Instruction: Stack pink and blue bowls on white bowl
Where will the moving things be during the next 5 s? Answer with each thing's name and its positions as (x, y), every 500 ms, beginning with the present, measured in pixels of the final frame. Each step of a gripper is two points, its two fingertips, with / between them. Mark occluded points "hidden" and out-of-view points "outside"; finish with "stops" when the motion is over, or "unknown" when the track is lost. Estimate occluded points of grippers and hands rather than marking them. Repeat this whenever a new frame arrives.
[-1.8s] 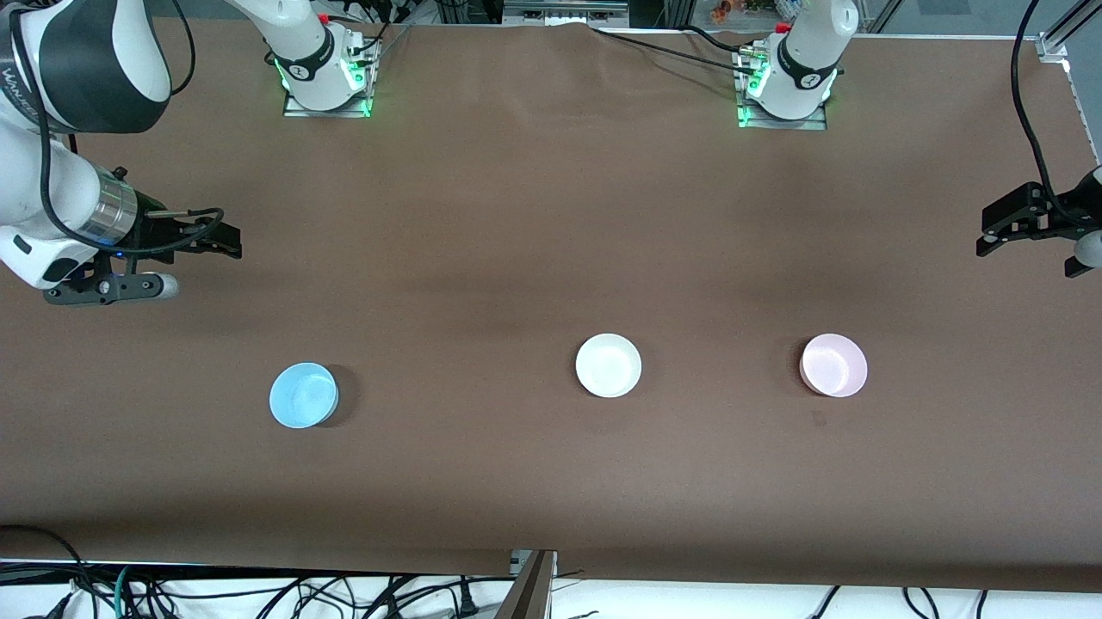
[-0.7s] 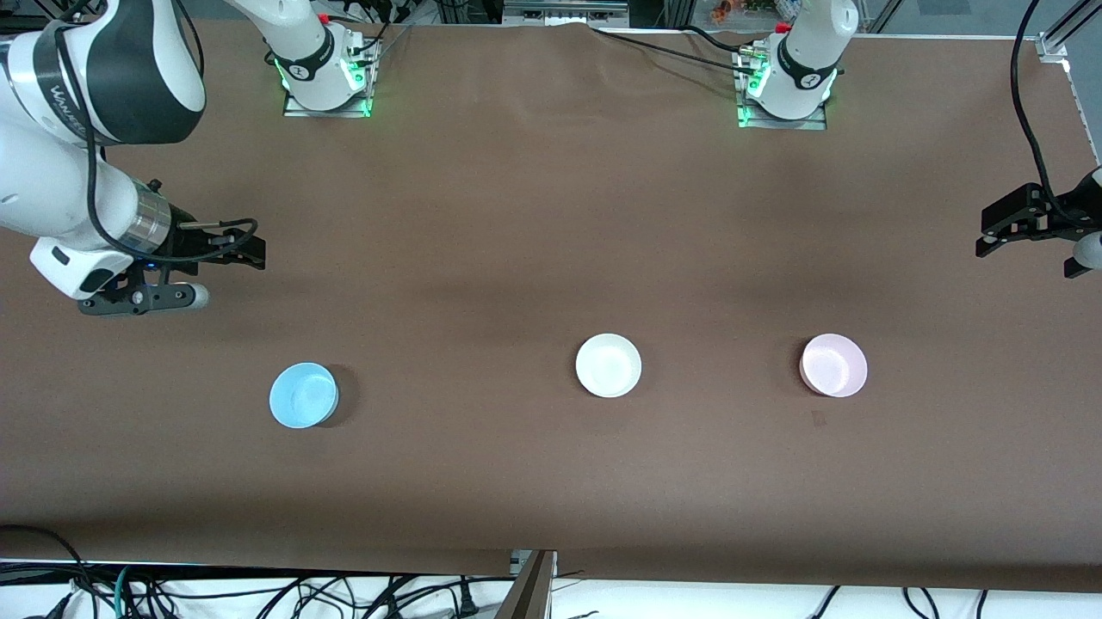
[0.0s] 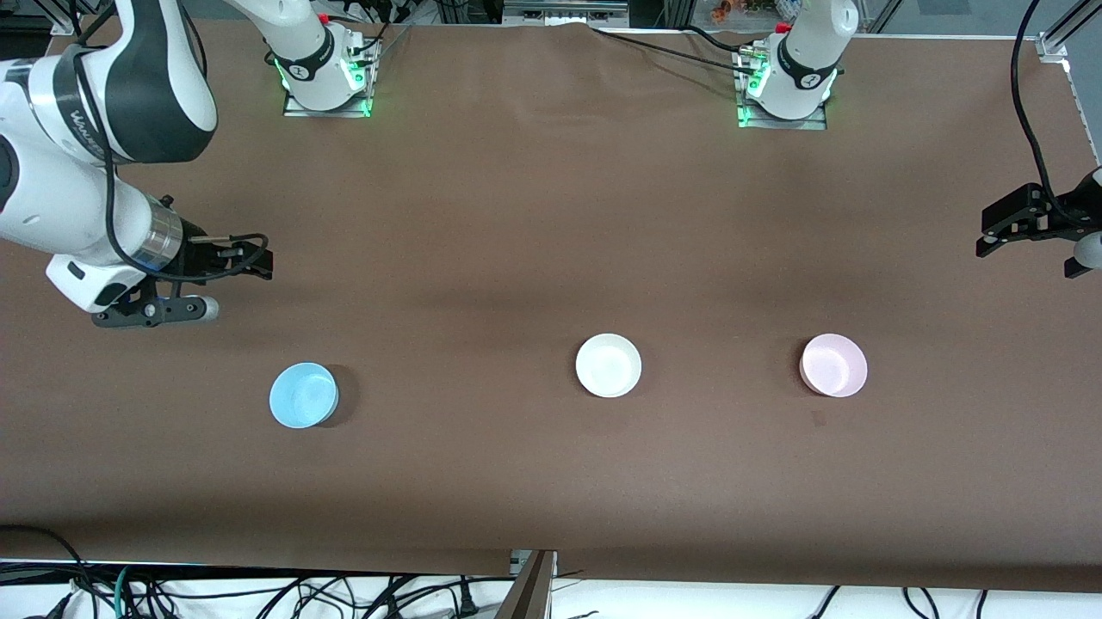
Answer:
robot's left gripper: (981, 250)/(1063, 268) (981, 250)/(1063, 268) (981, 250)/(1063, 268) (982, 250)/(1064, 268) (984, 250)/(1066, 268) (986, 308)/(1061, 322) (959, 343)/(1023, 354) (911, 359)/(963, 369) (889, 365)/(939, 373) (864, 362)/(912, 367) (850, 359)/(895, 363)
robot's right gripper: (203, 279)/(264, 274) (165, 238)/(229, 234) (166, 233)/(230, 230) (166, 231)/(230, 227) (167, 231)/(230, 228) (201, 302)/(258, 298) (227, 360)/(274, 355) (258, 376)/(297, 374) (264, 382)/(300, 380) (263, 386)/(284, 385) (269, 386)/(276, 386)

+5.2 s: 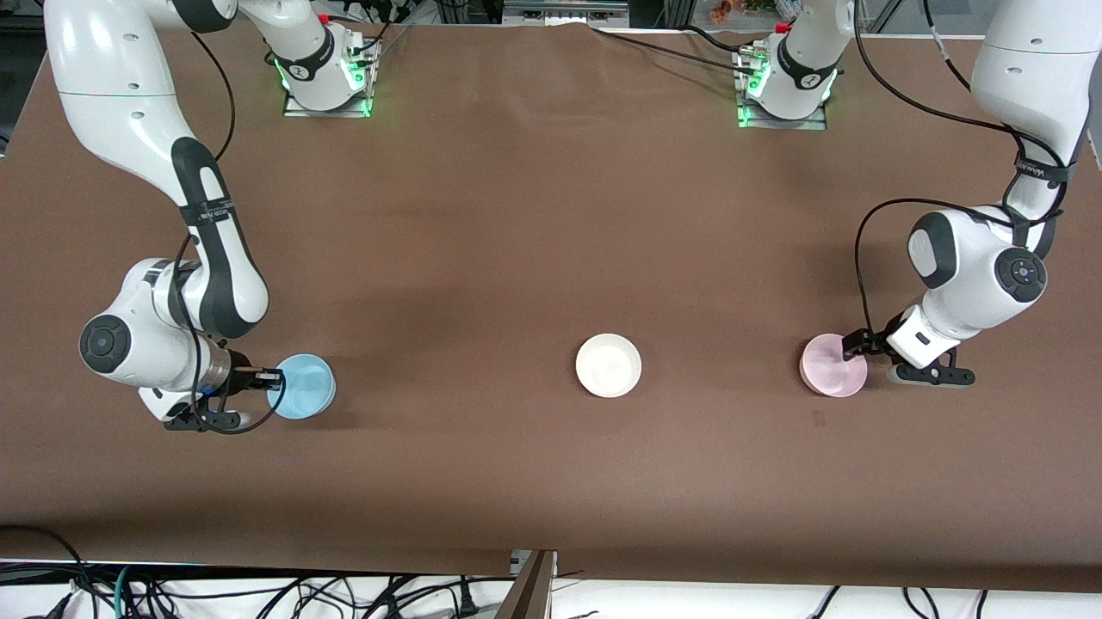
blue bowl: (301, 387) (297, 373) (284, 359) (279, 353) (279, 351) (279, 351) (279, 351) (279, 351) (281, 351) (286, 349) (301, 349)
pink bowl: (833, 365) (833, 365) (825, 356) (783, 350) (694, 345) (611, 369) (608, 381) (609, 375) stops
robot's left gripper: (847, 357)/(892, 361) (851, 359)/(877, 361) (853, 362)/(855, 362) (829, 351)/(830, 351) (708, 327)/(710, 326) (628, 356)/(629, 355) (631, 365)/(632, 364) (632, 359)/(633, 358) stops
robot's right gripper: (270, 386)/(275, 386) (270, 374)/(271, 374) (248, 358)/(250, 357) (247, 356)/(249, 355) (247, 352)/(249, 352) (247, 352)/(249, 352) (247, 352)/(249, 352) (248, 351)/(249, 351) (250, 351)/(252, 351) (254, 348)/(255, 348) (268, 347)/(270, 347)

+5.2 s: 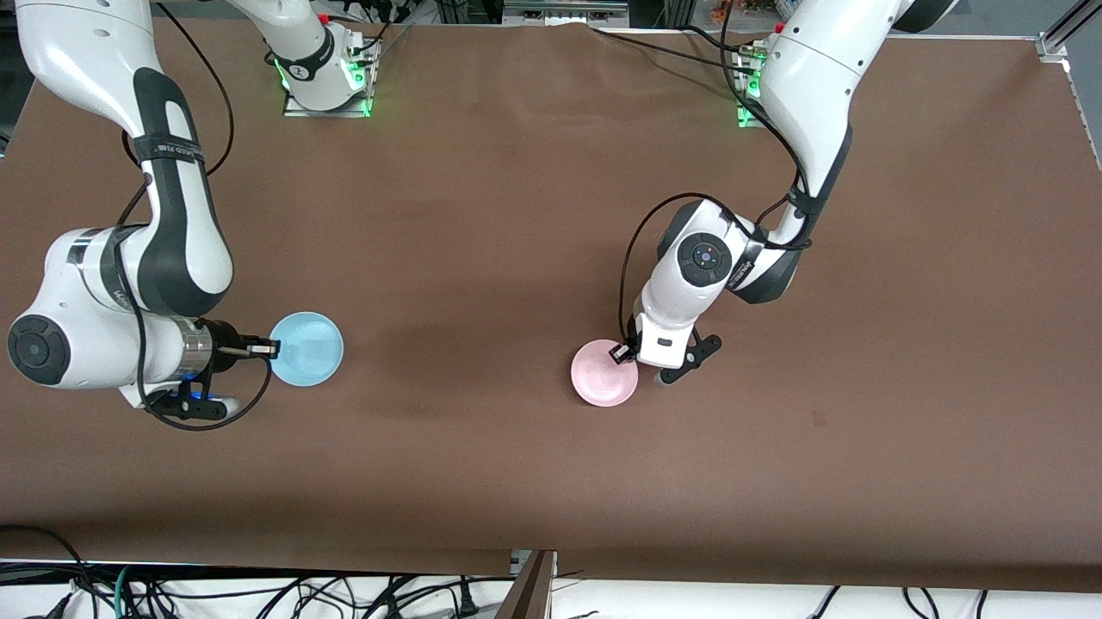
blue bowl: (306, 349) (333, 347) (395, 348) (491, 355) (582, 368) (604, 371) stops
robot's left gripper: (626, 357)/(626, 357) (621, 360)/(625, 357) (616, 373)/(640, 356) (696, 347)/(727, 331) (872, 251)/(922, 238) (930, 275)/(998, 269) (914, 280)/(982, 277) stops
robot's right gripper: (273, 346)/(274, 346) (300, 343)/(301, 343) (353, 337)/(354, 337) (464, 337)/(465, 338) (568, 347)/(569, 348) (589, 350)/(590, 351) (589, 346)/(590, 347) (585, 347)/(586, 348) (580, 350)/(581, 351) (574, 347)/(584, 358) (504, 337)/(538, 373)

